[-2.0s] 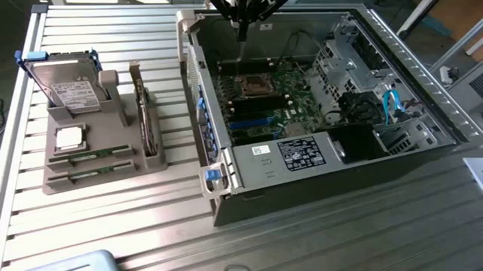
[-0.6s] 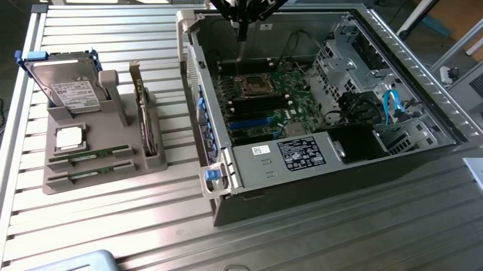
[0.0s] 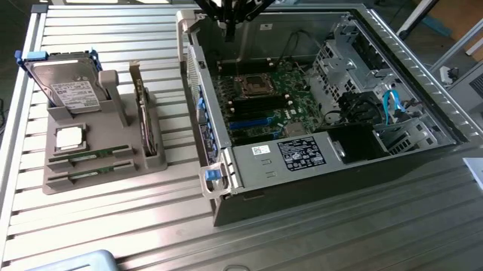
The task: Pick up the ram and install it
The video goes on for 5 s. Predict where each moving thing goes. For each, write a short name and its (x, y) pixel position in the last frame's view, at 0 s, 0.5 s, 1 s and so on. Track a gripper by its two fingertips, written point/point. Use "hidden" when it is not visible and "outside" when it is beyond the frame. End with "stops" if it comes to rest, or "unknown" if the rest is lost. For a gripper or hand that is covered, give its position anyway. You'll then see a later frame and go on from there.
gripper: (229, 38)/(229, 38) (215, 39)/(215, 39) (186, 40)/(186, 40) (156, 42)/(155, 42) (137, 43)/(137, 43) (111, 45)/(110, 45) (89, 46)/(89, 46) (69, 47)/(69, 47) (69, 51)/(69, 51) (68, 56)/(68, 56) (68, 61)/(67, 61)

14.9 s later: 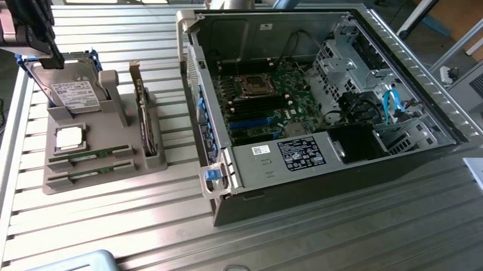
gripper: (57, 64)/(57, 64) (57, 64)/(57, 65) (57, 69)/(57, 69) (56, 72)/(56, 72) (56, 74)/(56, 75) (56, 75)/(56, 76) (55, 75)/(55, 76) (54, 76)/(54, 77) (55, 85)/(55, 85) (58, 97)/(58, 97) (59, 101)/(59, 101)

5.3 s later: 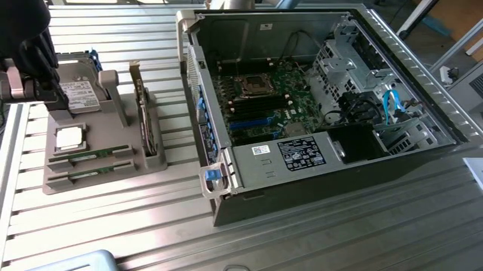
gripper: (61, 104)/(61, 104) (64, 114)/(64, 114) (64, 114)/(64, 115) (64, 113)/(64, 117) (65, 110)/(65, 122) (68, 116)/(68, 127) (72, 121)/(72, 133) (75, 127)/(76, 138) (77, 130)/(77, 141) (77, 130)/(77, 141) (80, 135)/(80, 146)

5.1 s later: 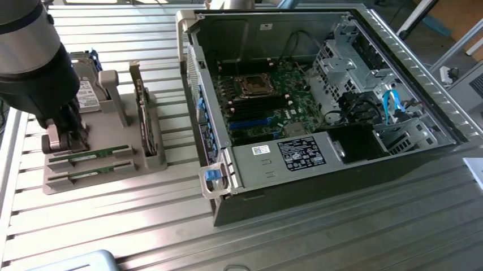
gripper: (80, 136)/(81, 148) (84, 142)/(84, 153) (87, 148)/(88, 159) (88, 150)/(89, 161) (89, 152)/(90, 163) (91, 156)/(92, 166) (93, 160)/(94, 170) (94, 162)/(95, 172) (95, 162)/(96, 173) (97, 162)/(98, 172) (99, 162)/(100, 172)

